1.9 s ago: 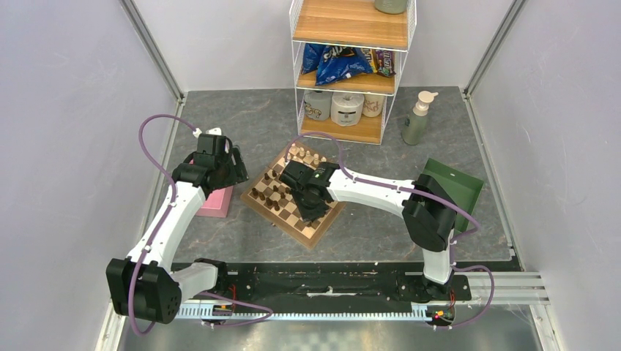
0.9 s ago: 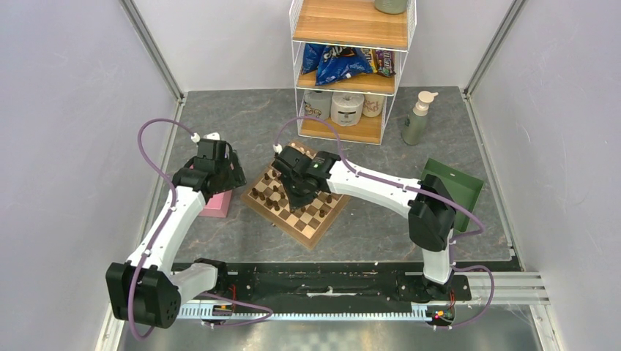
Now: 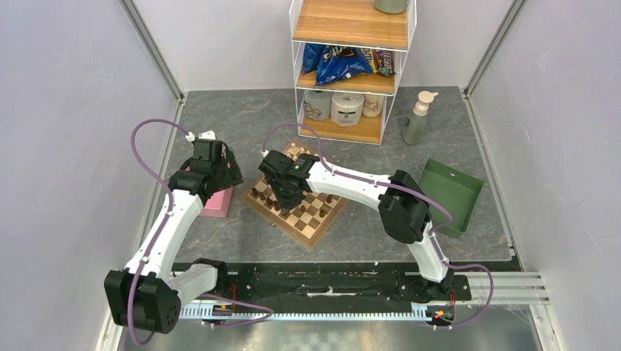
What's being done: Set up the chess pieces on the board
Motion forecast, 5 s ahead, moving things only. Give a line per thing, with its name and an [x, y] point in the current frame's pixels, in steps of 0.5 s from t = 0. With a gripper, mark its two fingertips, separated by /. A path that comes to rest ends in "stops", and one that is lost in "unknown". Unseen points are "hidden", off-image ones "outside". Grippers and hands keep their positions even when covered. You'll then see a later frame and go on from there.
dark chess piece: hidden hidden hidden [310, 183] [310, 183] [310, 183] [310, 183] [309, 183] [305, 185] [296, 204] [294, 209]
robot's right gripper: [285, 210]/[286, 210] [283, 211]/[286, 209] [280, 209]/[287, 205] [298, 183]/[312, 180] [309, 183]/[322, 181] [305, 179]/[312, 177] [306, 180]/[312, 179] [310, 180]/[311, 180] [305, 181]/[305, 181] [294, 204]/[295, 203] [292, 214]/[293, 213]

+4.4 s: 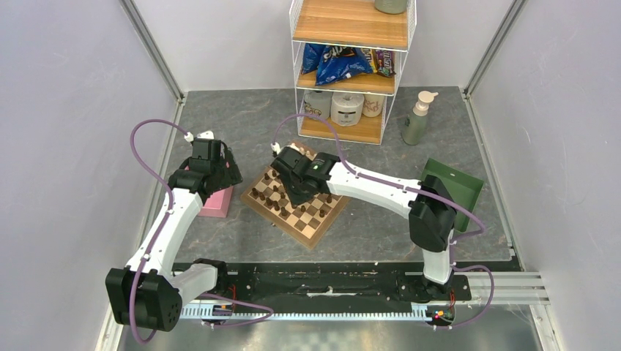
dark chess piece: [296, 204] [295, 208] [293, 213] stops
dark chess piece: [329, 199] [329, 199] [329, 199] [329, 199] [329, 199] [329, 199] [329, 199] [321, 200] [308, 214] [301, 223] [300, 224]
robot's right gripper: [295, 202]/[296, 202] [292, 213]/[293, 213] [292, 216]/[293, 215] [286, 214]/[298, 208] [320, 188]/[334, 185] [325, 193]/[337, 191] [329, 197]/[333, 196] [326, 196]/[327, 196] [307, 214]/[308, 214] [303, 222]/[303, 222] [300, 223]/[302, 222]

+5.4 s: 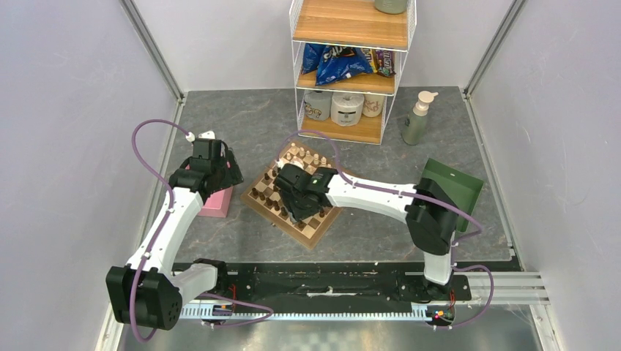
dark chess piece: [322, 212] [322, 212] [322, 212] [320, 216] [313, 225] [310, 228] stops
robot's left gripper: [216, 185]/[238, 177] [216, 185]/[238, 177] [216, 185]/[238, 177] [216, 185]/[238, 177] [216, 185]/[238, 177] [216, 185]/[238, 177] [216, 186]/[238, 179] [216, 186]/[238, 179] [218, 187]/[240, 179] [234, 193]/[235, 192] [247, 213]/[247, 213]
robot's right gripper: [295, 220]/[307, 214] [314, 206]/[327, 203] [317, 211]/[326, 208] [320, 212]/[321, 212] [312, 225]/[313, 225] [311, 226]/[312, 226] [308, 227]/[309, 226] [303, 229]/[312, 225] [306, 203]/[323, 197] [350, 168]/[351, 168] [355, 164]/[355, 164]

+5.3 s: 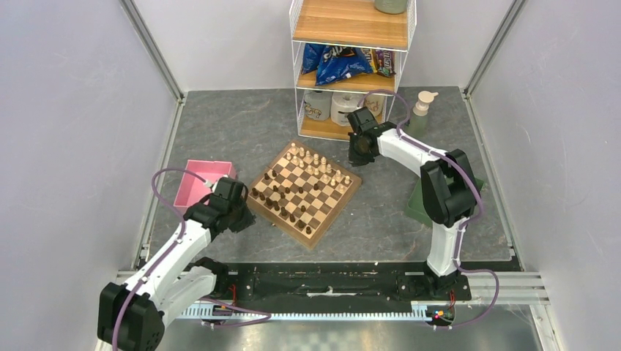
wooden chessboard: [302, 193] [302, 193] [302, 193] [303, 194] [306, 196] [313, 202] [319, 207] [324, 209] stops
dark chess piece: [300, 224] [300, 224] [300, 224] [298, 225] [292, 226] [289, 230] [286, 230] [289, 228] stops
dark chess piece: [309, 230] [309, 230] [309, 230] [306, 231] [298, 233] [292, 239] stops
dark chess pawn: [267, 176] [267, 176] [267, 176] [269, 175] [274, 172] [286, 173] [299, 173] [311, 173] stops
dark chess pawn: [275, 188] [275, 188] [275, 188] [276, 187] [278, 185] [286, 187] [296, 186] [305, 186] stops
dark chess pawn: [281, 195] [281, 195] [281, 195] [281, 194] [283, 193] [289, 196] [296, 196] [304, 196] stops
robot's left gripper: [253, 221]/[253, 221] [256, 224]/[256, 224] [260, 217]/[260, 217] [262, 217]/[262, 217] [264, 216]/[264, 216] [265, 213]/[265, 213] [271, 206]/[271, 206] [278, 202]/[278, 202] [278, 205]/[278, 205] [258, 194]/[275, 188] [231, 189]/[256, 182]
robot's right gripper: [354, 164]/[354, 164] [354, 161]/[354, 161] [352, 168]/[352, 168] [356, 176]/[356, 176] [359, 187]/[359, 187] [363, 203]/[363, 203] [368, 220]/[368, 220] [372, 226]/[372, 226] [377, 212]/[379, 213] [363, 163]/[378, 165] [318, 160]/[328, 158]

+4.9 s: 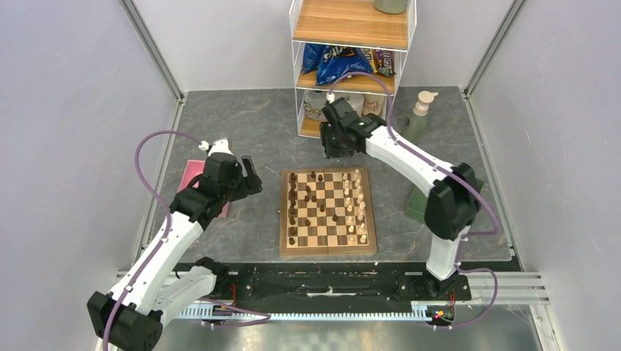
robot's left gripper: [235, 188]/[259, 181] [226, 191]/[252, 184] [222, 191]/[247, 184] stops
robot's right gripper: [324, 156]/[335, 155] [310, 166]/[318, 164] [308, 171]/[314, 169] [310, 171]/[315, 170] [313, 174]/[314, 173] [305, 176]/[306, 175] [303, 175]/[304, 175] [299, 176]/[306, 174] [303, 174]/[311, 171] [303, 183]/[310, 181] [306, 186]/[311, 184]

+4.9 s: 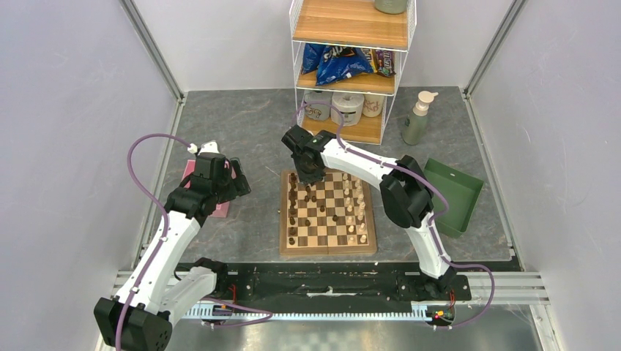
robot's right gripper: [305, 185]/[311, 184] [307, 185]/[309, 185] [304, 183]/[305, 183] [302, 181]/[304, 181] [300, 182]/[307, 180] [304, 185]/[310, 183] [303, 195]/[308, 193] [304, 197]/[309, 196] [307, 198]/[308, 198] [304, 194]/[305, 194] [302, 194]/[303, 193]

